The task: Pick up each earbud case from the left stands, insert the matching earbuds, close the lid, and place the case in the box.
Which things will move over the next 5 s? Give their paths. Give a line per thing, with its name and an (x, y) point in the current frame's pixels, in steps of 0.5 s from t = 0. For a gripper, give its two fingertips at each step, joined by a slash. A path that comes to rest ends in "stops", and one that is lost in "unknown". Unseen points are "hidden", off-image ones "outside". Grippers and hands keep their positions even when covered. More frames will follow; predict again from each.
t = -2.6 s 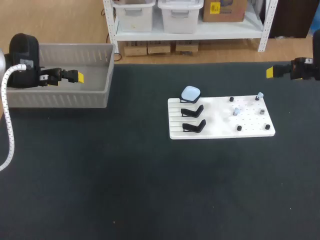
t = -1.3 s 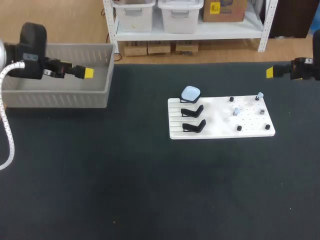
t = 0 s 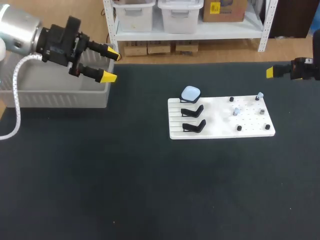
robot's left gripper: (118, 57)/(115, 77) (120, 63)/(117, 81) (139, 74)/(135, 92) (156, 77)/(151, 94) (167, 79)/(162, 95) (172, 85)/(169, 99) (174, 88)/(172, 102) (179, 86)/(177, 100) (183, 87)/(182, 99) (187, 89)/(186, 98) (188, 88)/(188, 97)

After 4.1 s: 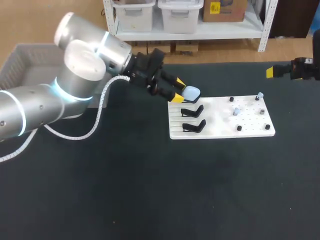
light blue earbud case: (190, 94) (190, 94) (190, 94) (190, 94) (190, 94) (190, 94) (191, 93) (191, 93) (191, 93) (187, 86) (182, 74)
robot's left gripper: (184, 88)/(183, 99) (187, 90)/(187, 99) (188, 86)/(188, 97) (184, 84)/(183, 103) (183, 88)/(185, 107) (184, 87)/(185, 104) (185, 88)/(186, 101) (187, 90)/(188, 99) (189, 91)/(189, 99) (189, 90)/(189, 95) (182, 74)/(181, 79)

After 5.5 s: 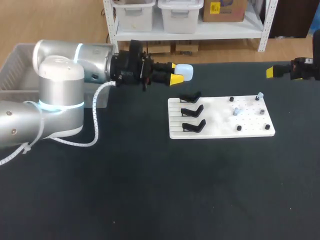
light blue earbud case: (183, 73) (184, 75) stops
robot's left gripper: (183, 72)/(183, 77) (184, 76)/(184, 81) (185, 75)/(184, 81) (182, 75)/(181, 80) (184, 79)/(183, 84) stops
robot's right gripper: (268, 75)/(291, 77) (268, 75)/(291, 77) (268, 74)/(290, 76) (248, 77)/(270, 74) (222, 89)/(245, 85) (198, 92)/(223, 86) (185, 87)/(209, 82) (182, 86)/(205, 83) (185, 85)/(208, 82) (186, 82)/(210, 80) (198, 68)/(222, 62)

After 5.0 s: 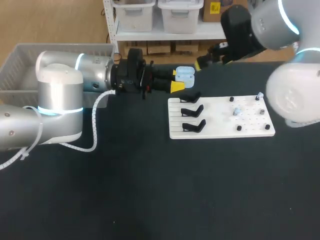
robot's right gripper: (198, 68)/(222, 62) (233, 79)/(261, 69) (250, 91)/(278, 81) (252, 99)/(277, 87) (256, 98)/(268, 90) (256, 98)/(267, 92) (257, 100)/(268, 94) (258, 100)/(267, 94) (258, 99)/(265, 95) (259, 98)/(263, 95) (258, 90)/(263, 87)

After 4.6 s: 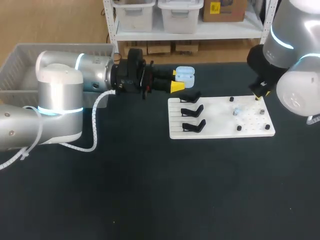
light blue earbud: hidden hidden (245, 86) (241, 81) (229, 75) (216, 73) (207, 69) (194, 68) (191, 71) (187, 73) (186, 74)
robot's right gripper: (259, 97)/(263, 95) (257, 88)/(262, 86) (240, 87)/(247, 85) (243, 88)/(250, 87) (223, 74)/(230, 75) (215, 74)/(221, 75) (207, 72)/(214, 73) (192, 68)/(198, 70) (191, 71)/(196, 73) (187, 72)/(192, 74) (187, 74)/(192, 76)

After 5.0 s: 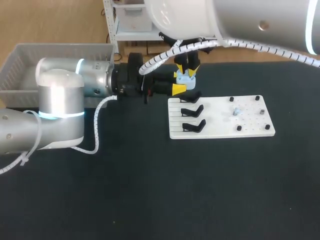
robot's right gripper: (187, 74)/(192, 76) (188, 74)/(193, 76) (188, 76)/(193, 78) (185, 70)/(199, 74) (221, 82)/(236, 86) (231, 93)/(245, 98) (235, 106)/(247, 111) (234, 111)/(245, 115) (234, 111)/(243, 114) (234, 111)/(242, 114) (235, 111)/(240, 113)

